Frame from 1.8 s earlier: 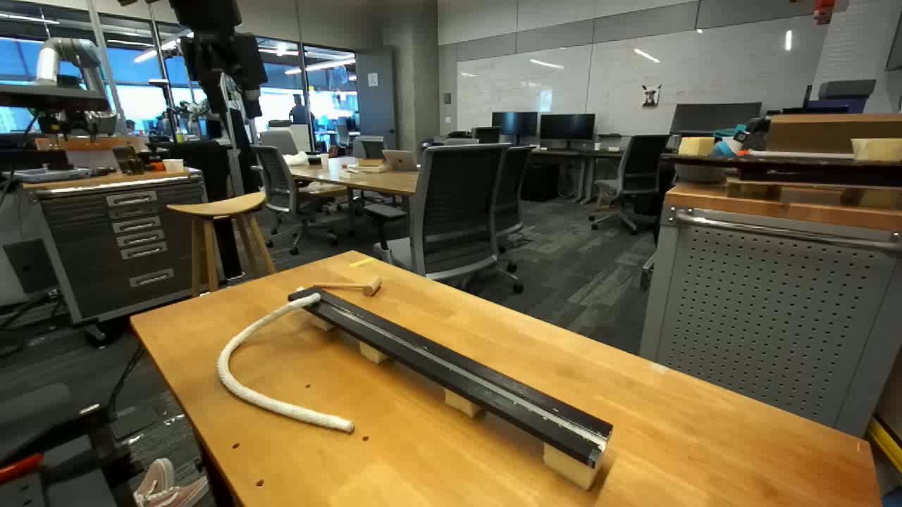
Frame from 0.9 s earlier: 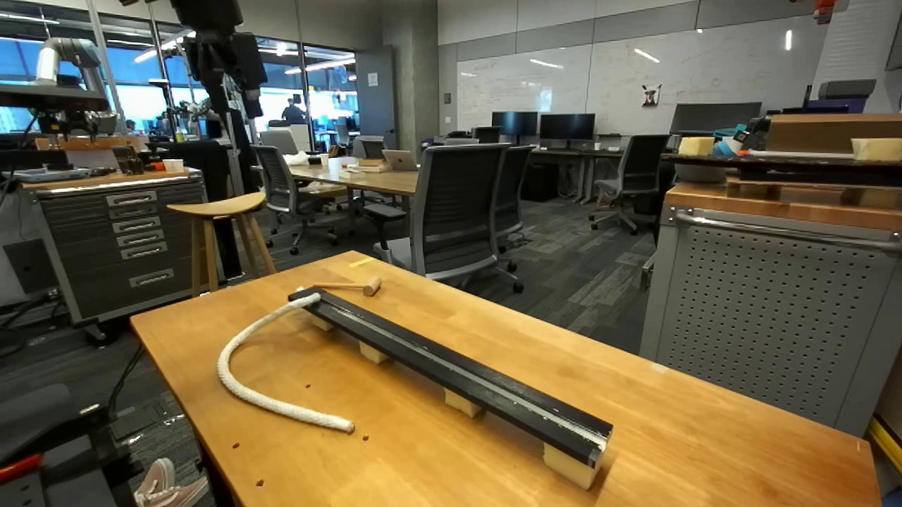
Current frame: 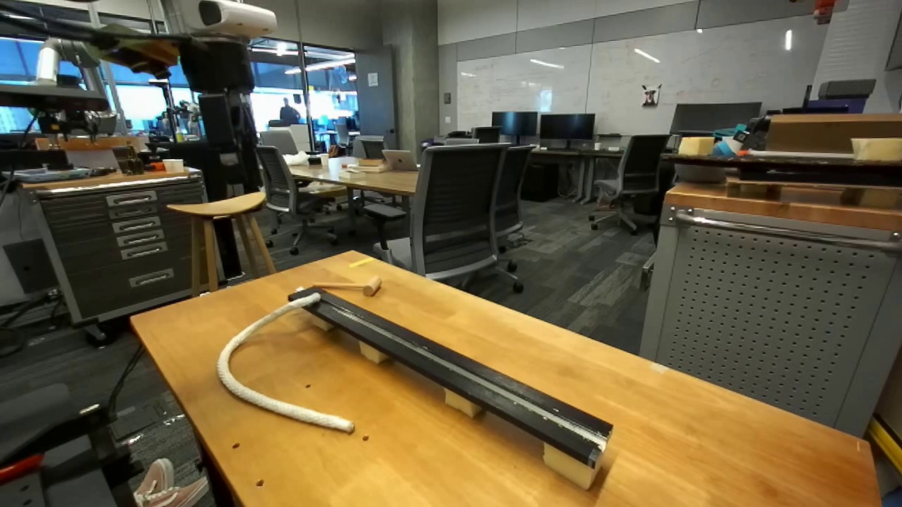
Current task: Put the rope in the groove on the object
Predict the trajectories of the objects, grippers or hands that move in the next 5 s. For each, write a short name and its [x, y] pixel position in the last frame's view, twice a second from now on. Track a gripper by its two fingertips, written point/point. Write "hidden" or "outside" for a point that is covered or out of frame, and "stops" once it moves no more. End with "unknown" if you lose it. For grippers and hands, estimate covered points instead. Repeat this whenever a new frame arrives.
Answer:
gripper: [241, 182]/[254, 175] [224, 212]/[253, 202] [227, 204]/[256, 195] [231, 257]/[264, 239] [245, 322]/[281, 293] [266, 370]/[302, 333] [285, 394]/[320, 354] [306, 403]/[336, 362] [295, 428]/[325, 385] [306, 433]/[324, 404] [321, 419]/[324, 413]

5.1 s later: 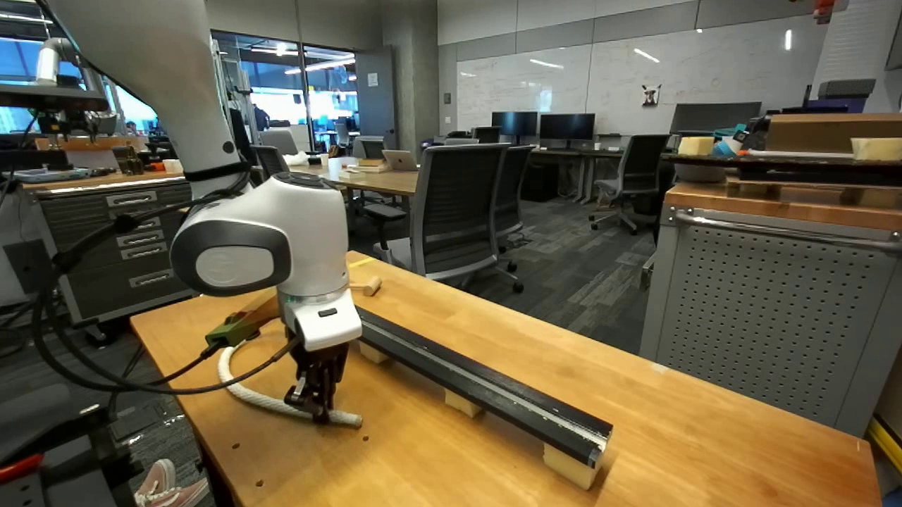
white rope: [247, 383] [264, 380] [293, 377] [321, 372] [325, 375] [341, 373] [383, 363] [422, 357] [438, 361] [442, 372] [450, 372]
gripper: [322, 420]/[325, 414] [332, 407]/[335, 402] [365, 383]/[368, 378] [382, 379]/[385, 373] [379, 381]/[383, 375] [413, 376]/[417, 370] [467, 365]/[470, 359] [498, 367]/[501, 362] [527, 386]/[530, 380] [521, 409]/[524, 404] [534, 414]/[537, 409]

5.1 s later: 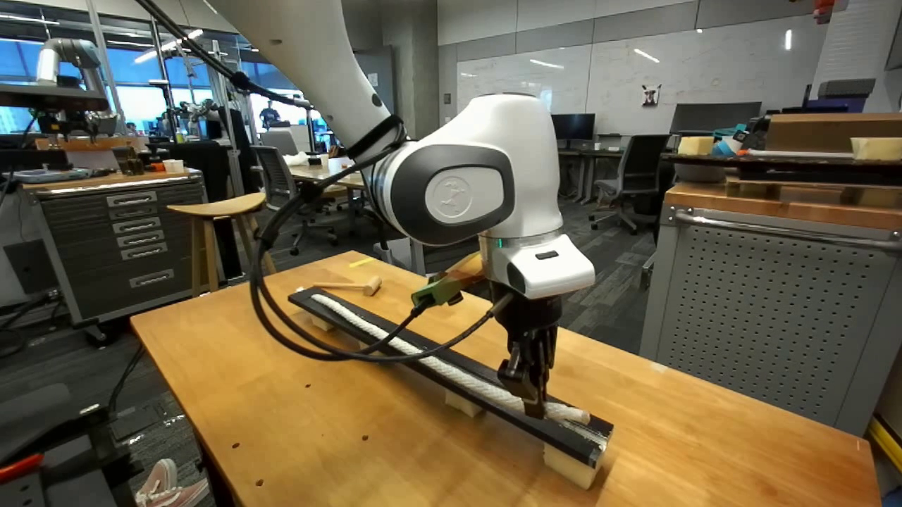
gripper: [536, 415]/[538, 410] [542, 415]/[545, 410] [544, 416]/[547, 411] [544, 427]/[547, 422] [550, 419]/[553, 414] [553, 411]/[556, 406] [550, 422]/[553, 417] [553, 428]/[560, 414] [556, 438]/[576, 400] [561, 414]/[578, 371] [521, 366]/[523, 328]

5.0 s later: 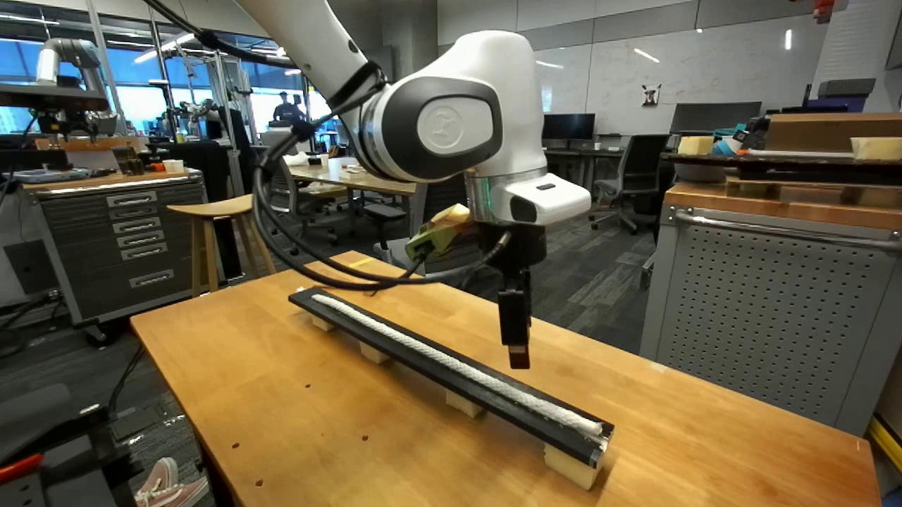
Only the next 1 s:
gripper: [521, 366]/[523, 328] [456, 322]/[448, 297] [405, 289]/[393, 274]

